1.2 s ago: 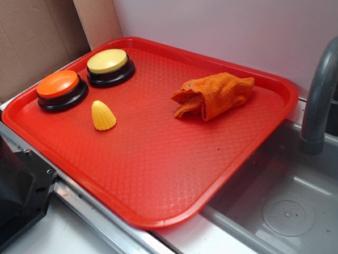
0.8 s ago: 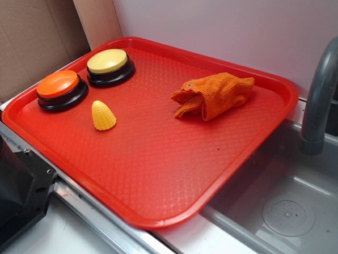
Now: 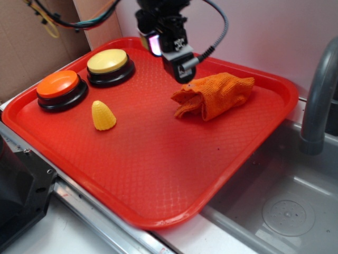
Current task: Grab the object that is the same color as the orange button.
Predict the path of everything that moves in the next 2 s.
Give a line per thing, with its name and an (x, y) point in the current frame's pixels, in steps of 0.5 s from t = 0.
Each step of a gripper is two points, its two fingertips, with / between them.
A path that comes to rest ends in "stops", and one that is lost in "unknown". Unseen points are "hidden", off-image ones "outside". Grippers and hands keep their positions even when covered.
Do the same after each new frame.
orange cloth: (213, 96) (213, 96) (213, 96) (209, 95) (202, 92)
robot's right gripper: (164, 59)/(185, 77) (175, 61)/(192, 82) (211, 73)/(230, 94) (222, 97)/(241, 120) (216, 102)/(228, 116)

